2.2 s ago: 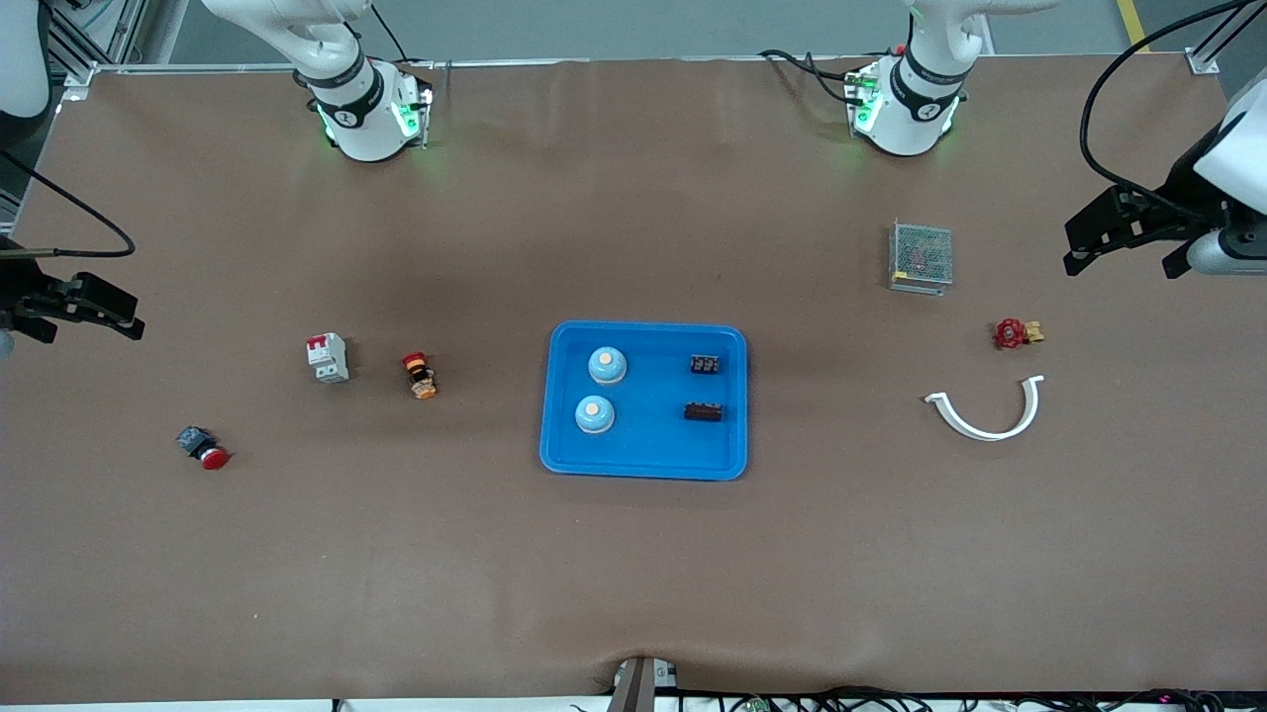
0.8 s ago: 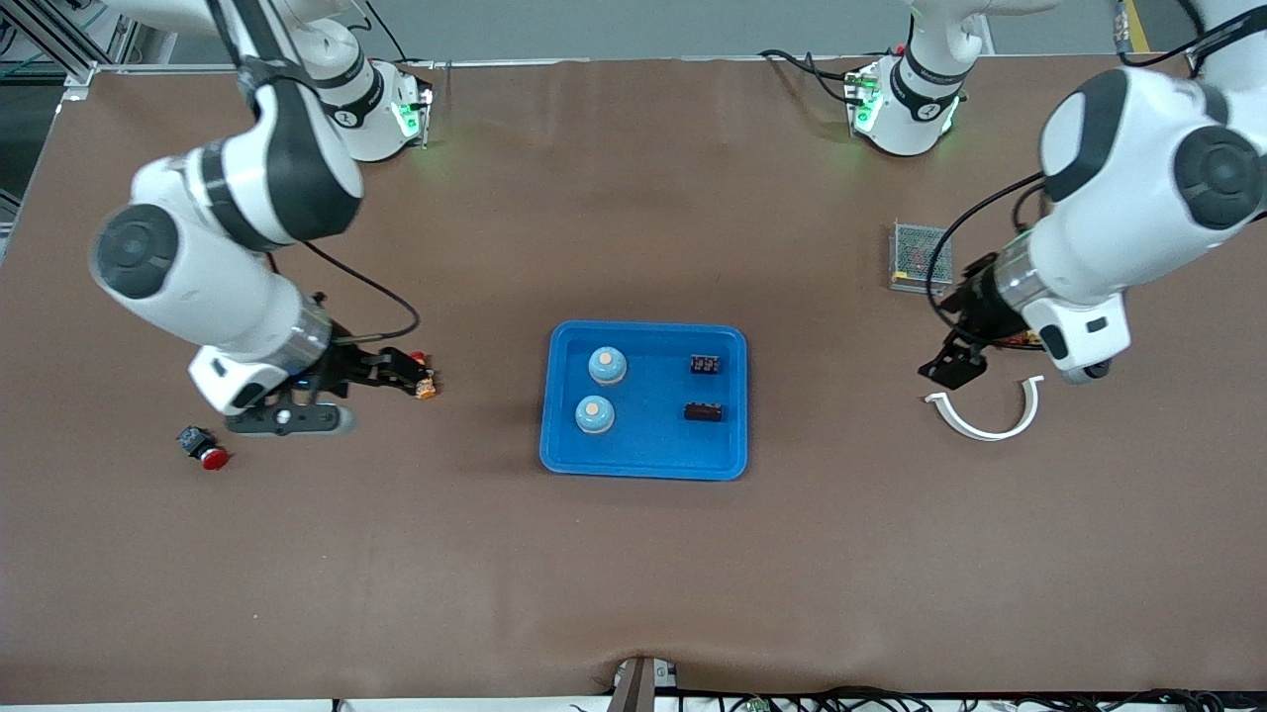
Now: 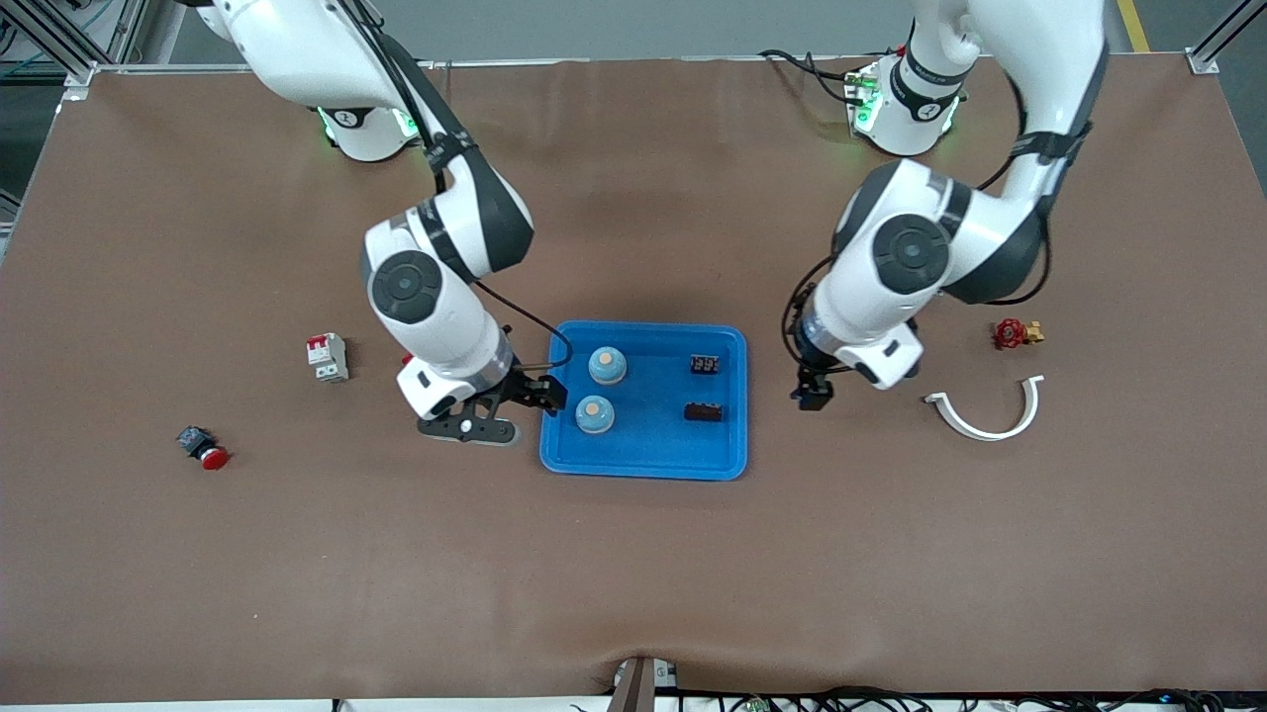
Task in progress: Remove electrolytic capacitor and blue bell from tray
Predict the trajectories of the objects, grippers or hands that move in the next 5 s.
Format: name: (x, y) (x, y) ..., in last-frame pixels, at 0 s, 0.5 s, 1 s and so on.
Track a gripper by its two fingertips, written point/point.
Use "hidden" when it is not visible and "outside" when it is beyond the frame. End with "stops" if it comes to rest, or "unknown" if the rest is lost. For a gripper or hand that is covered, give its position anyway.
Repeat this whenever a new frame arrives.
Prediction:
light blue bell: (594, 413) (594, 413) (594, 413) (594, 413) (594, 413) (594, 413) (589, 416) (579, 421) (474, 442) (325, 443) (228, 417)
black electrolytic capacitor: (705, 364) (705, 364) (705, 364) (705, 364) (705, 364) hidden hidden hidden (802, 372) (889, 391) (981, 431)
robot's left gripper: (796, 395)/(792, 336) (731, 385)/(735, 331) (716, 391)/(722, 340) (706, 387)/(713, 337) (705, 390)/(713, 341) (699, 385)/(707, 340) (697, 377)/(699, 360) (714, 366)/(718, 349) (783, 355)/(799, 342) (896, 388)/(917, 383) (995, 431)/(1017, 433)
robot's right gripper: (497, 405)/(553, 410) (537, 406)/(592, 409) (549, 411)/(602, 414) (563, 410)/(615, 413) (564, 417)/(615, 420) (567, 417)/(617, 420) (582, 417)/(620, 419) (575, 419)/(611, 422) (465, 443)/(508, 441) (300, 455)/(343, 439) (197, 419)/(234, 396)

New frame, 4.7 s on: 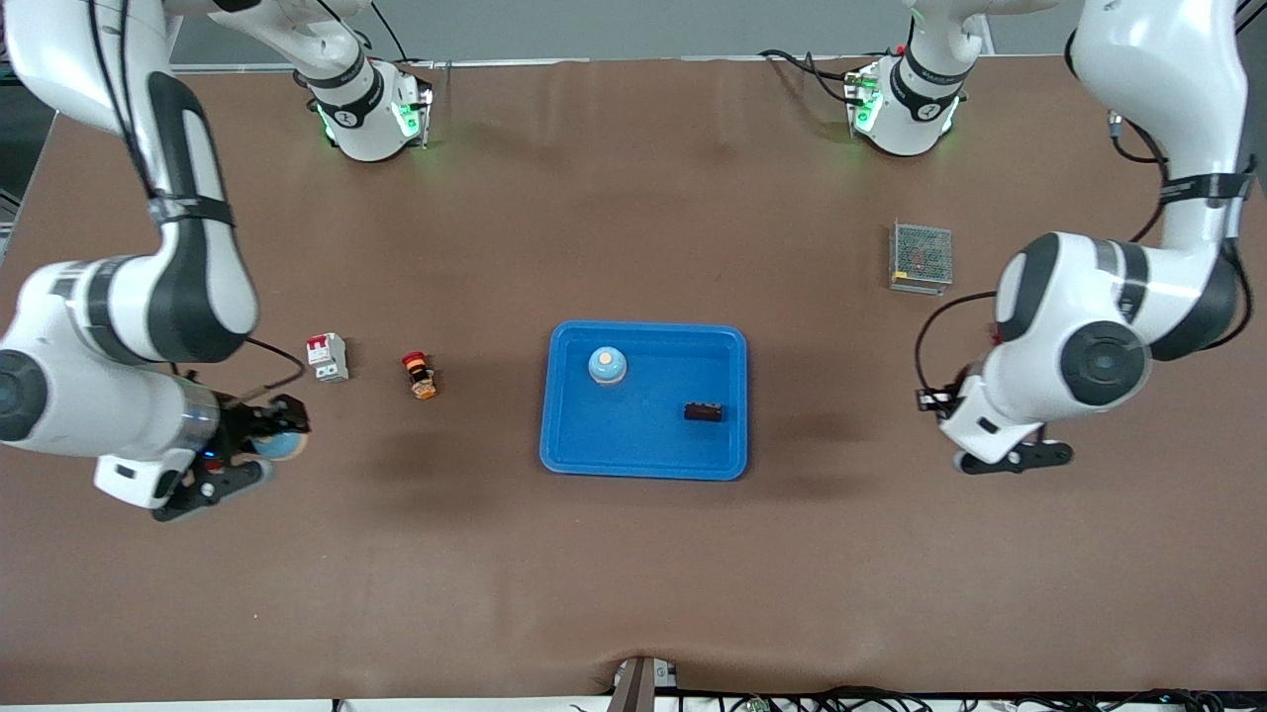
light blue bell: (279, 439) (206, 407) (214, 394) (222, 390) (230, 386) (238, 385) (246, 384) (247, 384) (247, 384) hidden hidden
black electrolytic capacitor: (928, 400) (1003, 445) (986, 471) (989, 483) (993, 496) (995, 501) (997, 505) hidden (998, 506) stops
robot's left gripper: (934, 403)/(955, 400) (999, 444)/(1021, 447) (986, 472)/(1006, 476) (998, 491)/(1018, 495) (992, 497)/(1011, 500) (990, 499)/(1009, 502) (981, 495)/(1026, 499) (921, 487)/(970, 458) (864, 485)/(883, 431) (777, 466)/(781, 410) (723, 445)/(723, 392)
robot's right gripper: (262, 445)/(303, 426) (190, 416)/(225, 393) (198, 402)/(230, 379) (212, 397)/(242, 374) (214, 395)/(246, 373) (225, 393)/(255, 372) (230, 393)/(260, 372) (227, 396)/(269, 368) (232, 410)/(279, 382) (344, 397)/(400, 388) (466, 370)/(522, 377)

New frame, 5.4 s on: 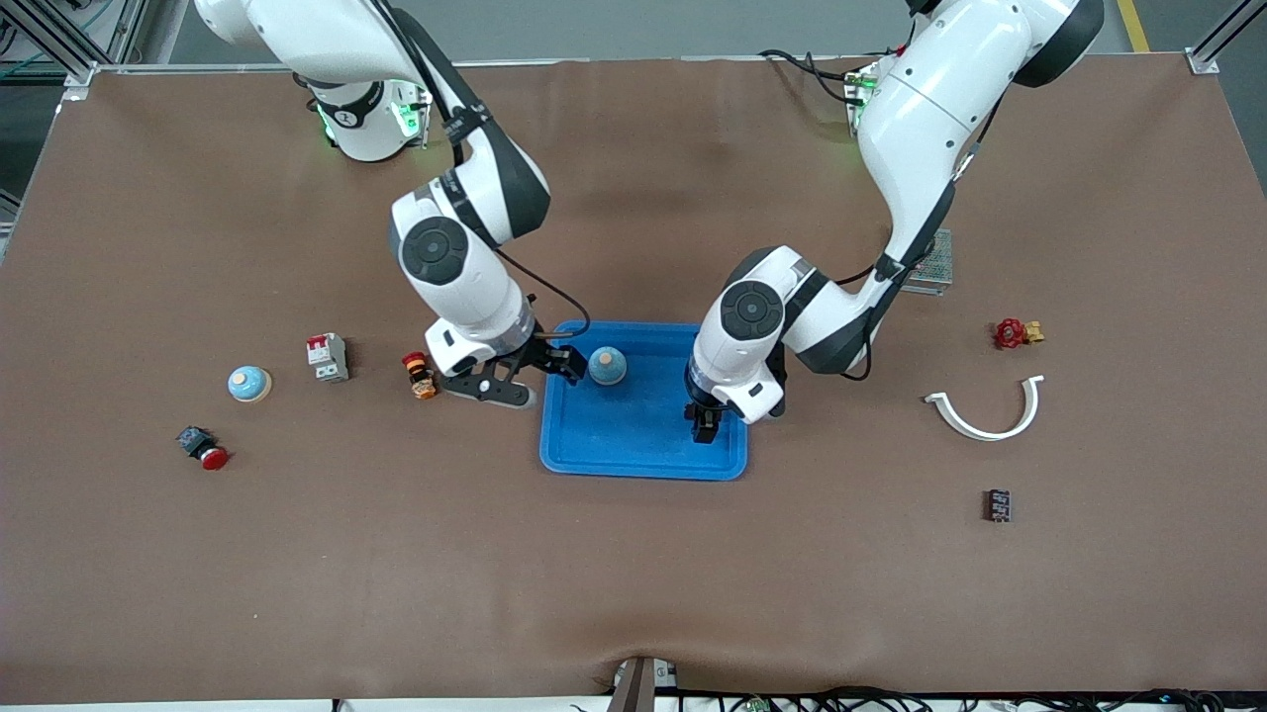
light blue bell: (606, 366) (606, 366) (606, 366) (606, 366) (606, 366) (606, 366) (601, 366) (473, 358) (369, 362) (350, 377) (360, 391)
dark brown electrolytic capacitor: (703, 411) (703, 411) (703, 411) (706, 409) (731, 409) (786, 408) (859, 393) (922, 378) (972, 370) (986, 372) (979, 379)
robot's left gripper: (698, 430)/(699, 380) (703, 427)/(707, 379) (705, 422)/(709, 390) (707, 416)/(710, 399) (729, 407)/(737, 389) (794, 406)/(810, 393) (872, 401)/(893, 395) (924, 388)/(945, 386) (982, 383)/(1002, 385) (982, 388)/(1002, 390) (977, 394)/(997, 397)
robot's right gripper: (521, 368)/(574, 379) (562, 361)/(612, 372) (572, 361)/(621, 372) (579, 360)/(628, 370) (586, 360)/(634, 369) (594, 365)/(628, 371) (589, 361)/(624, 369) (459, 338)/(505, 340) (332, 348)/(378, 340) (320, 382)/(361, 371) (340, 394)/(377, 381)

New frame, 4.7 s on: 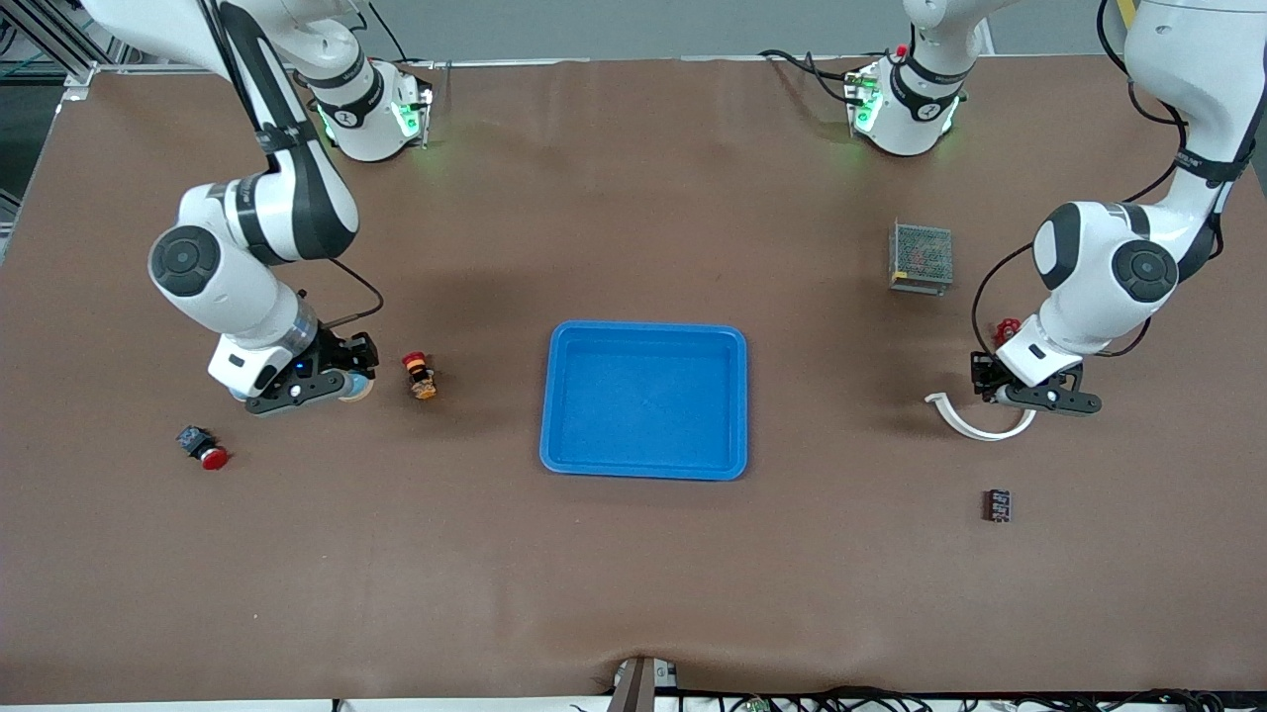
light blue bell: (354, 384) (364, 396) stops
robot's left gripper: (979, 390)/(999, 393) (971, 397)/(990, 400) (968, 397)/(987, 400) (973, 394)/(991, 396) (966, 379)/(1010, 384) (984, 347)/(1043, 345) (1052, 398)/(1117, 387) (1027, 446)/(1094, 439) (956, 460)/(1025, 453) (986, 398)/(1064, 394) (1093, 250)/(1187, 257)
robot's right gripper: (331, 386)/(370, 375) (345, 402)/(380, 389) (351, 409)/(385, 396) (349, 411)/(384, 398) (340, 416)/(388, 398) (310, 393)/(365, 374) (244, 277)/(313, 262) (107, 190)/(186, 185) (39, 194)/(120, 193) (12, 188)/(94, 191) (8, 187)/(90, 191)

